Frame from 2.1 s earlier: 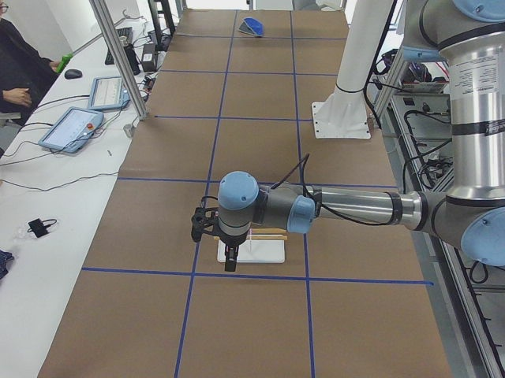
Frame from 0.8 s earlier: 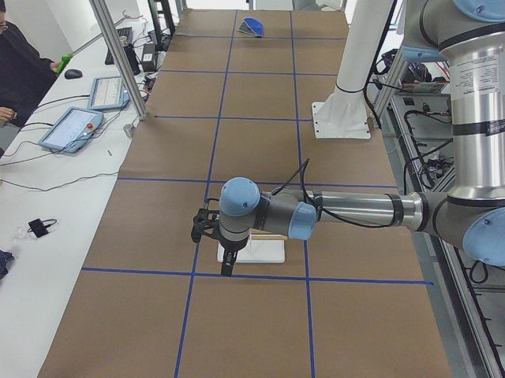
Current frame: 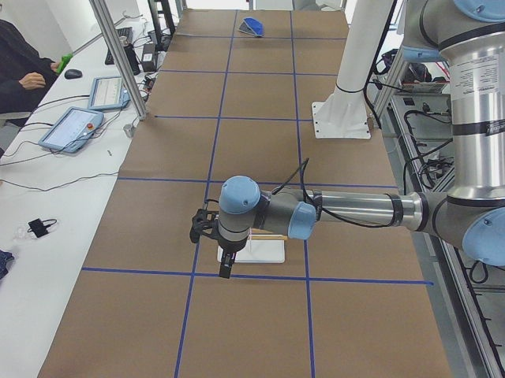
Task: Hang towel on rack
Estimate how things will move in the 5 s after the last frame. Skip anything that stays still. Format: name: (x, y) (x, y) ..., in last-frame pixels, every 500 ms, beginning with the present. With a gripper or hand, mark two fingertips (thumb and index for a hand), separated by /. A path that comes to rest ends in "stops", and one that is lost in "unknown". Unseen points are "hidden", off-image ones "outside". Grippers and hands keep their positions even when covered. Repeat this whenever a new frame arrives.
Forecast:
hand on the left: (41, 76)/(46, 82) (65, 71)/(71, 76) (75, 68)/(82, 72) stops
hand on the right: (58, 67)/(62, 63) (58, 66)/(62, 62) (58, 65)/(62, 61) (58, 65)/(62, 61) (58, 65)/(62, 61) (60, 62)/(66, 57) (82, 50)/(90, 45) (116, 36)/(126, 33) stops
robot's left gripper: (225, 272)/(232, 245) (225, 272)/(232, 245) (224, 271)/(232, 244) (224, 270)/(230, 243) (221, 259)/(223, 232) (219, 250)/(219, 223) (217, 243)/(217, 218) (216, 241)/(216, 216) stops
robot's right gripper: (252, 6)/(253, 0) (252, 6)/outside (252, 6)/outside (253, 6)/outside (258, 10)/(257, 4) (264, 17)/(261, 11) (260, 21)/(256, 17) (254, 21)/(249, 16) (252, 22)/(248, 17) (253, 24)/(249, 20) (255, 26)/(250, 22)

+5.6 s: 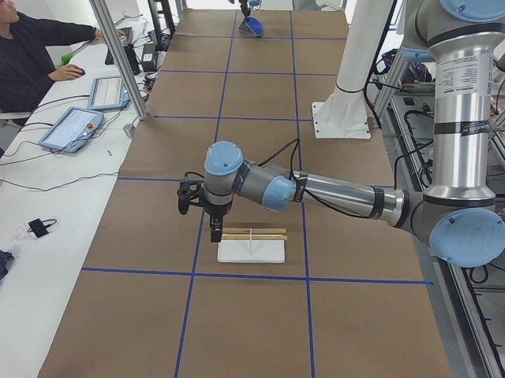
blue towel: (252, 28) (241, 18) (231, 8) (229, 11) (237, 26) (245, 42) (252, 55) (255, 70) stops
hand on the left: (75, 67)/(84, 70) (67, 64)/(75, 68) (59, 62)/(66, 66) (55, 61)/(62, 65) outside outside outside outside outside outside outside
hand on the right: (118, 36)/(126, 34) (93, 49)/(101, 46) (69, 62)/(75, 59) (57, 68)/(62, 65) outside outside outside outside outside outside outside
robot's left gripper: (214, 239)/(215, 213) (213, 238)/(214, 212) (210, 234)/(211, 209) (198, 212)/(196, 187) (192, 163)/(186, 142) (207, 124)/(200, 105) (230, 98)/(222, 81) (248, 83)/(240, 67) (247, 78)/(238, 64) (246, 75)/(240, 65) (248, 76)/(242, 66)
robot's right gripper: (252, 26)/(252, 25) (245, 18)/(244, 18) outside outside (236, 7)/(235, 7) (248, 30)/(247, 30) (254, 42)/(254, 42) (261, 57)/(261, 57) stops

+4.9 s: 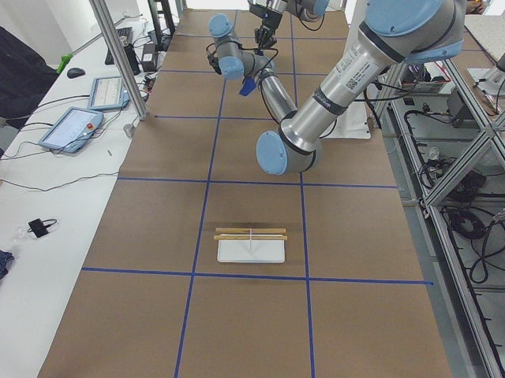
robot's right gripper: (259, 58)/(259, 57) (256, 58)/(256, 57) (255, 58)/(254, 58) (256, 53)/(255, 53) (255, 54)/(254, 53) (251, 54)/(251, 54) (248, 57)/(248, 56) (250, 57)/(249, 56) (254, 59)/(254, 58) stops

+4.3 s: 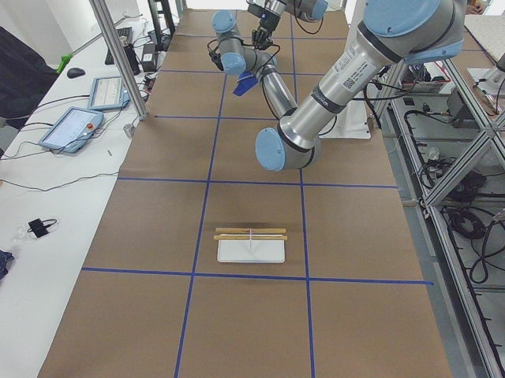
blue towel: (249, 74) (249, 74) (248, 73) (247, 73) (244, 74) (240, 76) (229, 91) (215, 119) (201, 148) (194, 178) (205, 213)
robot's left gripper: (247, 72)/(241, 64) (247, 68)/(243, 62) (248, 68)/(243, 60) (246, 65)/(246, 64) (245, 64)/(245, 64) (240, 64)/(239, 64) (227, 70)/(227, 70) (213, 79)/(213, 79) (197, 110)/(197, 109) (195, 174)/(195, 174) (209, 212)/(209, 212)
robot's right gripper: (255, 59)/(254, 58) (255, 58)/(254, 58) (255, 58)/(254, 58) (255, 57)/(255, 57) (256, 57)/(255, 57) (260, 56)/(254, 52) (261, 47)/(253, 42) (247, 39)/(243, 31) (230, 31)/(229, 23) (222, 21)/(220, 12) (221, 17)/(220, 9)

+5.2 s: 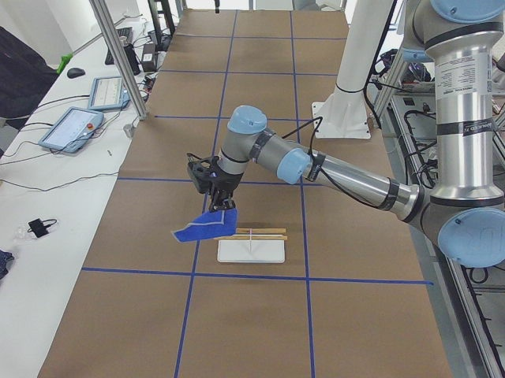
blue towel: (209, 225) (225, 225) (233, 224) (238, 227) (244, 231) (249, 235) (249, 238) stops
robot's left gripper: (213, 211)/(212, 211) (227, 209)/(226, 209) (234, 210)/(233, 210) (236, 211)/(236, 211) (246, 215)/(246, 215) (248, 224)/(248, 224) (248, 225)/(247, 224) (251, 225)/(236, 212) (231, 224)/(220, 205) (213, 234)/(211, 209) (209, 252)/(212, 225)
robot's right gripper: (221, 16)/(220, 9) (221, 14)/(220, 6) (222, 13)/(221, 5) (222, 12)/(221, 4) (223, 12)/(222, 5) (223, 12)/(222, 5) (223, 12)/(222, 5) (225, 12)/(224, 5) (229, 13)/(229, 6) (237, 6)/outside (251, 5)/outside

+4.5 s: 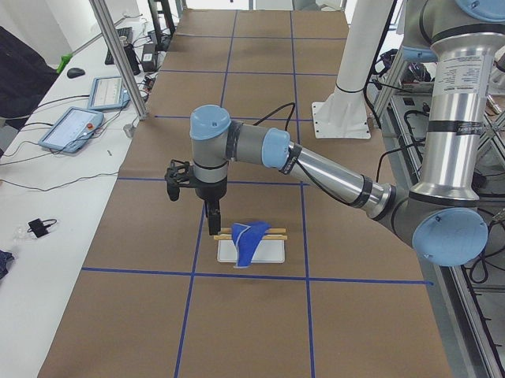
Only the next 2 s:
robot's left gripper: (213, 233)/(210, 208) (209, 251)/(212, 224) (220, 279)/(222, 251) (228, 280)/(229, 252) (229, 278)/(230, 250)
robot's right gripper: (236, 7)/outside (250, 5)/outside (255, 7)/(256, 1) stops

